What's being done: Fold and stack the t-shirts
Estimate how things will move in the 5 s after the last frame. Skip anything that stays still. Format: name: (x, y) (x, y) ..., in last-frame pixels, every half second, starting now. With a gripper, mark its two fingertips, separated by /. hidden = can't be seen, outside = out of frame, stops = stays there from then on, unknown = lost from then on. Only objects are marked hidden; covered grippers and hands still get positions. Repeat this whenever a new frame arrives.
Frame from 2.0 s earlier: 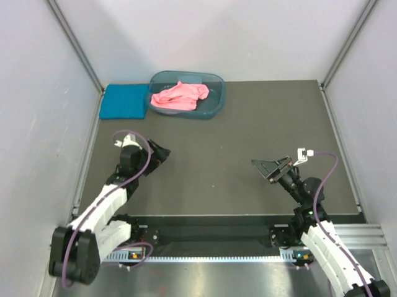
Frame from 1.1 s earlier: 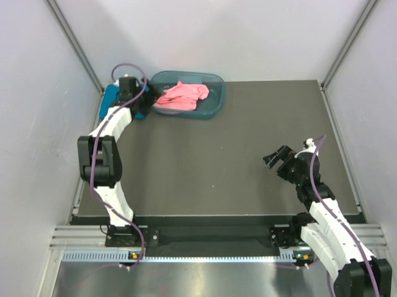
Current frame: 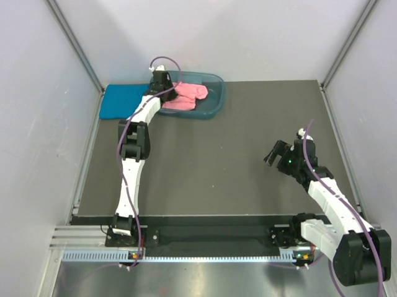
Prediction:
pink t-shirt: (181, 97) (179, 81) (217, 122) (222, 171) (221, 170) (214, 163) (192, 146) (190, 154) (180, 153) (145, 148) (152, 168)
robot's left gripper: (175, 95)/(175, 95) (182, 63)/(182, 63) (185, 98)/(204, 95) (187, 166)/(198, 163) (193, 174)/(209, 171) (186, 146)/(186, 146) (148, 129)/(148, 129) (150, 137)/(150, 137) (149, 130)/(149, 130) (109, 124)/(109, 124) (170, 144)/(170, 144)
robot's right gripper: (266, 158)/(284, 167) (260, 158)/(279, 164) (255, 156)/(275, 160) (247, 175)/(261, 176) (233, 184)/(250, 184) (242, 174)/(259, 175) (235, 167)/(250, 169) (231, 161)/(241, 163) (231, 155)/(231, 155) (190, 110)/(190, 110) (195, 102)/(202, 104)

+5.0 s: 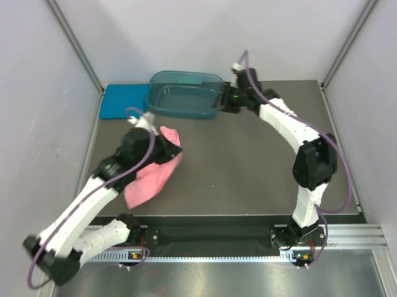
pink t-shirt: (153, 170) (199, 164) (206, 165) (204, 165) (203, 165) stops
robot's left gripper: (182, 149)/(182, 149) (253, 139)/(258, 139) (202, 153)/(217, 151) (161, 176)/(176, 167) (161, 183)/(173, 176) (167, 168)/(167, 168) (141, 140)/(141, 140) (147, 124)/(147, 124) (154, 131)/(170, 124) (142, 176)/(153, 168) (133, 185)/(142, 175)
robot's right gripper: (212, 107)/(220, 109) (262, 147)/(273, 150) (261, 155)/(275, 158) (235, 173)/(248, 174) (223, 190)/(236, 190) (230, 189)/(230, 189) (247, 166)/(247, 166) (269, 172)/(269, 172) (269, 155)/(271, 155) (273, 167)/(281, 167) (272, 170)/(277, 172)

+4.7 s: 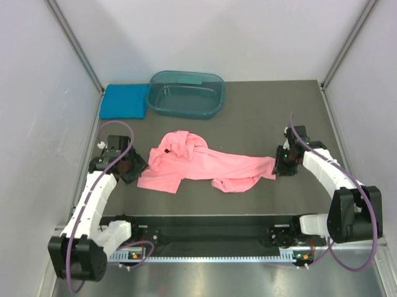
pink t-shirt: (201, 164) (201, 164) (201, 164) (201, 164) (201, 164) (201, 164) (201, 164) (201, 164) (212, 160) (224, 143) (220, 103)
robot's left gripper: (138, 177)/(148, 168) (135, 185)/(144, 175) (136, 178)/(146, 169) (145, 180)/(148, 176) (147, 183)/(147, 183) (147, 175)/(147, 175) (148, 173)/(148, 173) (148, 171)/(148, 171) (149, 169)/(149, 169) (141, 120)/(141, 120) (129, 53)/(129, 53)
robot's right gripper: (274, 173)/(279, 174) (270, 169)/(276, 171) (269, 170)/(274, 171) (268, 171)/(273, 172) (267, 176)/(273, 178) (275, 177)/(280, 181) (271, 174)/(275, 178) (270, 174)/(274, 180) (276, 174)/(276, 175) (296, 129)/(296, 129) (314, 62)/(314, 63)

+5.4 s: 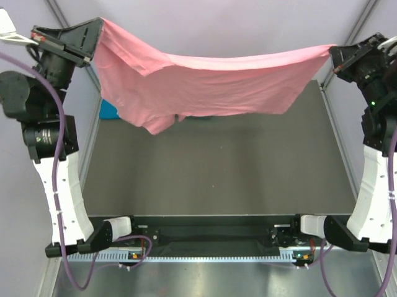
pink t-shirt: (202, 83) (192, 113) (194, 122) (200, 96) (190, 109) (182, 165) (206, 169) (209, 161) (208, 161) (208, 163) (208, 168)
robot's left gripper: (99, 17)/(99, 17) (56, 15)/(56, 15) outside outside (50, 30)/(50, 30) (119, 56)/(119, 56) (167, 106)/(167, 106) (167, 88)/(167, 88) (166, 106)/(166, 106) (156, 113)/(156, 113) (150, 125)/(150, 125)
robot's right gripper: (334, 46)/(334, 46) (351, 67)/(351, 67) (328, 45)/(328, 45) (333, 55)/(333, 55) (335, 88)/(335, 89) (308, 110)/(308, 110) (280, 130)/(280, 131) (275, 110)/(275, 110) (286, 121)/(286, 121) (281, 126)/(281, 126) (280, 129)/(280, 129)

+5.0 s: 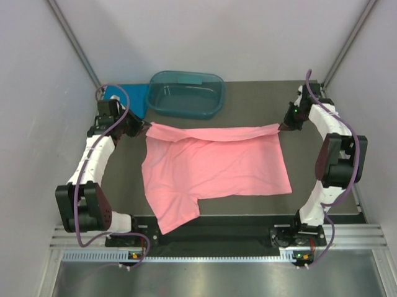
robot's left gripper: (151, 125)/(151, 125) (152, 142)/(152, 142) (150, 160)/(154, 152) (141, 135)/(152, 124) (149, 139)/(159, 131) (153, 136)/(153, 136) (142, 136)/(152, 127) (146, 146)/(152, 141) (151, 160)/(160, 151) (153, 164)/(160, 157) (152, 166)/(159, 160)
robot's right gripper: (280, 129)/(280, 129) (281, 132)/(281, 132) (279, 135)/(281, 137) (276, 122)/(284, 125) (273, 122)/(281, 124) (272, 128)/(272, 128) (269, 124)/(275, 127) (277, 134)/(286, 137) (239, 142)/(247, 144) (201, 153)/(208, 154) (206, 161)/(213, 163)

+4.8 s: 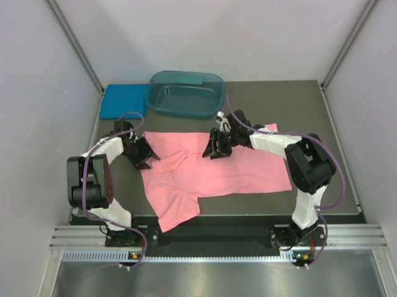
robot's left gripper: (151, 167)/(160, 159) (155, 164)/(156, 162) (151, 163)/(151, 163) (152, 164)/(152, 163) (150, 167)/(152, 165) (151, 171)/(158, 165) (161, 218)/(171, 213) (165, 224)/(174, 221) (171, 223)/(171, 223) (172, 208)/(172, 208) (172, 203)/(172, 203)
robot's right gripper: (203, 156)/(210, 157) (207, 160)/(214, 162) (221, 154)/(228, 157) (258, 155)/(261, 157) (267, 157)/(268, 158) (270, 158)/(279, 161) (251, 172)/(261, 172) (251, 175)/(261, 176) (253, 179)/(263, 179) (256, 179)/(266, 180) (256, 177)/(266, 178)

